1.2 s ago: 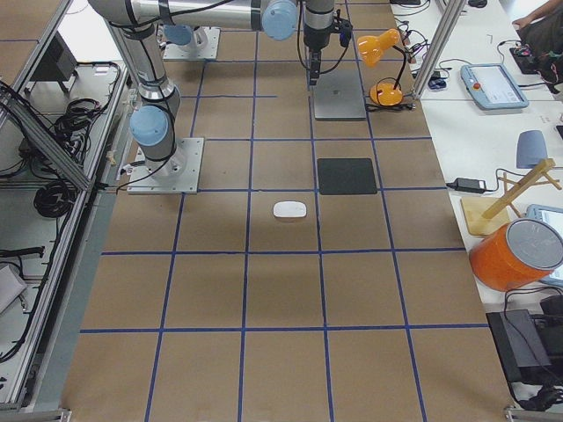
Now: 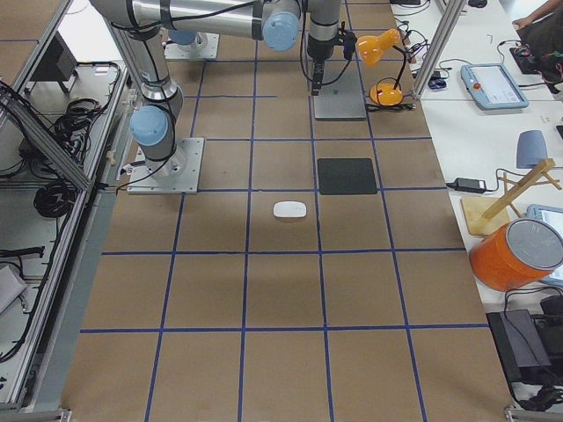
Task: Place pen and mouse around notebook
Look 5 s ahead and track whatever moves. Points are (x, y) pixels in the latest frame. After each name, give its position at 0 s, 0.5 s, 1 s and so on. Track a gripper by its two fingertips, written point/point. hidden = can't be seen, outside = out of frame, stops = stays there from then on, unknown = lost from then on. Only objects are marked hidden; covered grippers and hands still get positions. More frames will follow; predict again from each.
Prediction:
white computer mouse: (289, 209) (289, 209) (289, 209) (289, 209) (289, 208) (290, 207) (296, 203) (317, 186) (338, 169) stops
pink pen: hidden hidden hidden (283, 15) (283, 15) (283, 15) (284, 15) (287, 16) (290, 18) (294, 53) (289, 74)
robot's left gripper: outside outside (293, 6)/(293, 15) (285, 9)/(285, 18) (285, 14)/(285, 20) (285, 16)/(285, 20) (285, 16)/(286, 19) (286, 15)/(286, 17) (293, 22)/(294, 24) (297, 51)/(300, 52) (288, 78)/(291, 79)
robot's right gripper: (316, 76)/(315, 95) (313, 112)/(310, 130) (301, 166)/(299, 184) (290, 195)/(288, 215) (288, 198)/(287, 218) (289, 200)/(288, 215) (299, 199)/(299, 213) (333, 171)/(334, 184) (338, 163)/(340, 175) (340, 160)/(342, 177) (342, 155)/(345, 174)

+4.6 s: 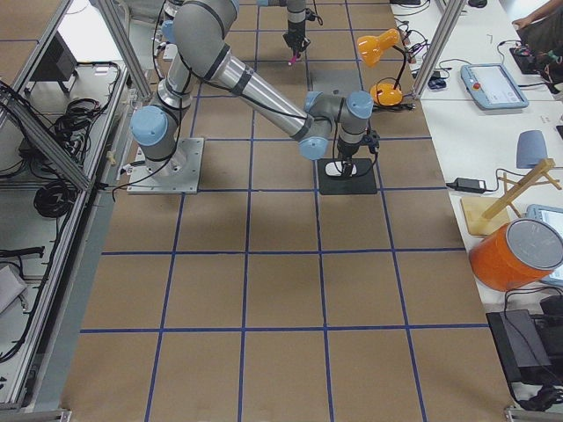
pink pen: (295, 57) (288, 77) (284, 87) (281, 94) stops
robot's left gripper: (297, 55)/(300, 57) (286, 81)/(290, 81) (283, 91)/(286, 91) (281, 92)/(288, 92) (277, 74)/(294, 80) (283, 28)/(293, 39) outside/(293, 2) outside stops
robot's right gripper: (341, 159)/(343, 177) (343, 153)/(346, 172) (346, 136)/(349, 155) (334, 90)/(335, 109) (318, 68)/(318, 86) (317, 65)/(317, 83) (316, 63)/(316, 81) (314, 62)/(313, 80) (309, 57)/(308, 74) stops

